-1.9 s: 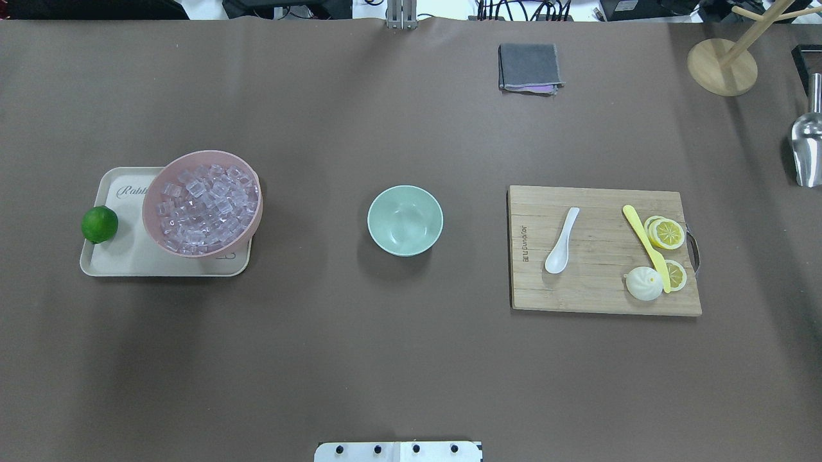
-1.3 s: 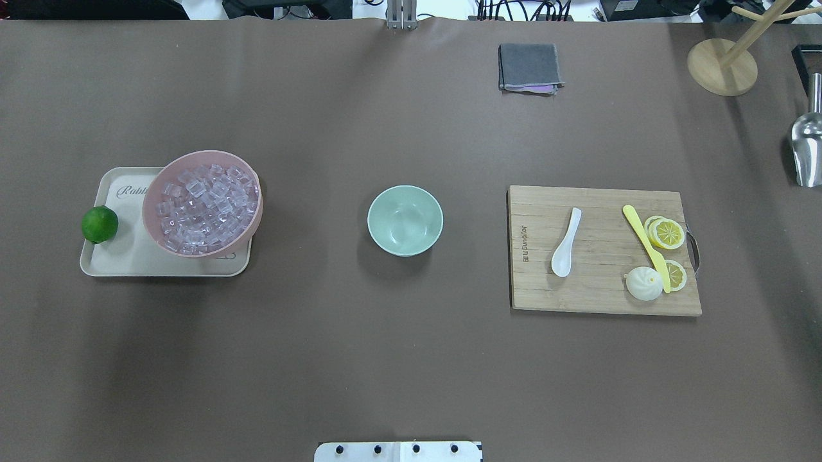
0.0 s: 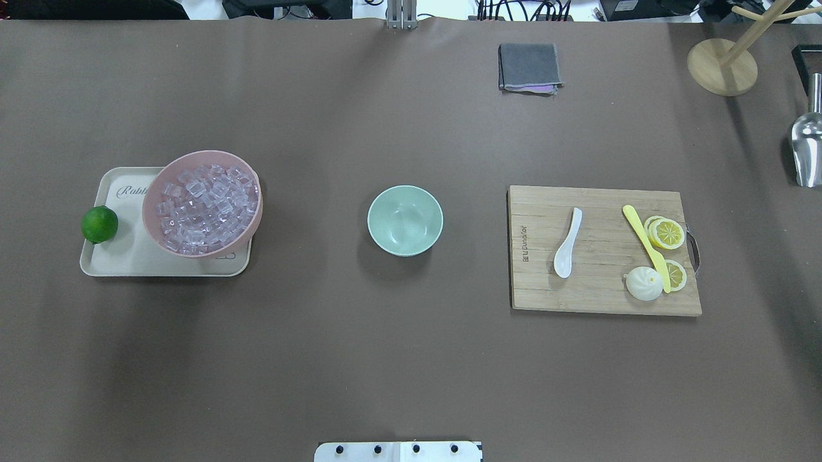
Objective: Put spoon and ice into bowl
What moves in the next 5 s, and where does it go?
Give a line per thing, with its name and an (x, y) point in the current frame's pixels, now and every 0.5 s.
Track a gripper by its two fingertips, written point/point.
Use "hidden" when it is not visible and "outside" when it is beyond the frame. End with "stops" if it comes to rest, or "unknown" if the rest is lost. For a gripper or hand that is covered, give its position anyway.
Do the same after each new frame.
white ceramic spoon: (566, 246) (563, 244) (563, 244) (563, 244) (563, 244) (563, 244) (556, 242) (549, 239) (542, 236) (467, 217) (415, 210)
robot's left gripper: outside outside outside outside/(41, 134) (76, 140)/(126, 129) (88, 142)/(138, 131) (88, 142)/(138, 131) (91, 145)/(141, 132) (136, 157)/(183, 142) (180, 188)/(218, 177) (194, 204)/(229, 195)
robot's right gripper: outside (783, 158)/outside (667, 153)/(712, 160) (595, 184)/(635, 192) (566, 221)/(601, 227) (553, 223)/(584, 228) (557, 225)/(581, 229) (566, 226)/(570, 227) (539, 208)/(543, 209) (472, 189)/(476, 191) (430, 183)/(433, 185)

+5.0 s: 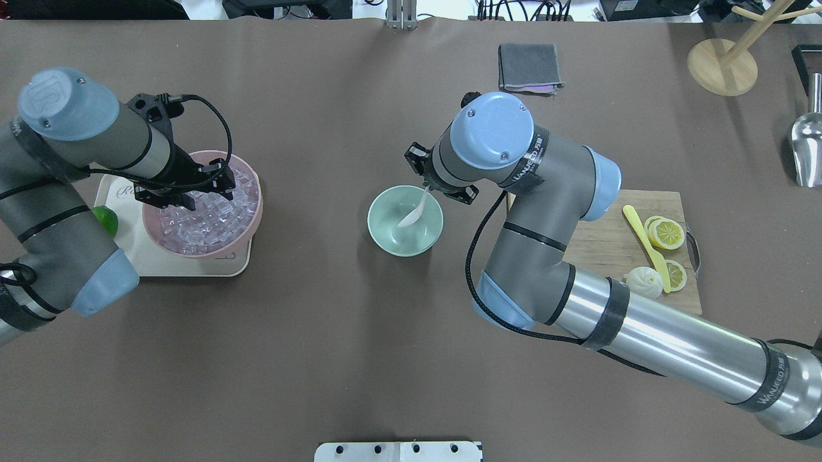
white ceramic spoon: (415, 210) (407, 213) (399, 216) (397, 215) (397, 210) (395, 208) (405, 214) stops
clear ice cube: (232, 209) hidden hidden hidden hidden hidden (231, 213) (226, 206) (226, 201) (259, 181) (340, 177)
robot's left gripper: (194, 204)/(229, 195) (206, 215)/(239, 207) (217, 218)/(241, 213) (230, 218)/(232, 218) (215, 218)/(244, 212) (208, 219)/(244, 211) (215, 216)/(238, 211) (216, 206)/(226, 204) (216, 204)/(227, 202) (248, 178)/(259, 176) (331, 172)/(343, 170)
robot's right gripper: (430, 183)/(433, 185) (423, 184)/(426, 186) (412, 190)/(416, 193) (413, 187)/(416, 189) (413, 182)/(416, 184) (407, 170)/(412, 174) (397, 144)/(429, 170) (410, 140)/(449, 172) (426, 138)/(467, 170) (513, 143)/(561, 170) (614, 149)/(667, 165)

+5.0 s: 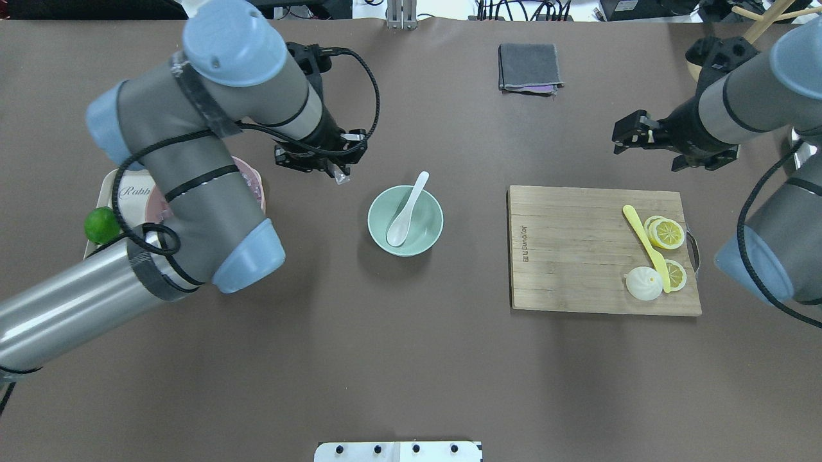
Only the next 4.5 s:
clear ice cube: (340, 177) (386, 224) (393, 236) stops
robot's left gripper: (331, 172)/(343, 170) (384, 185)/(402, 183) (293, 168)/(345, 166) (118, 131)/(173, 142) outside outside stops
robot's right gripper: (614, 149)/(667, 165) (666, 163)/(721, 172) (693, 162)/(749, 168) (727, 154)/(782, 156) (814, 142)/outside outside outside outside outside outside

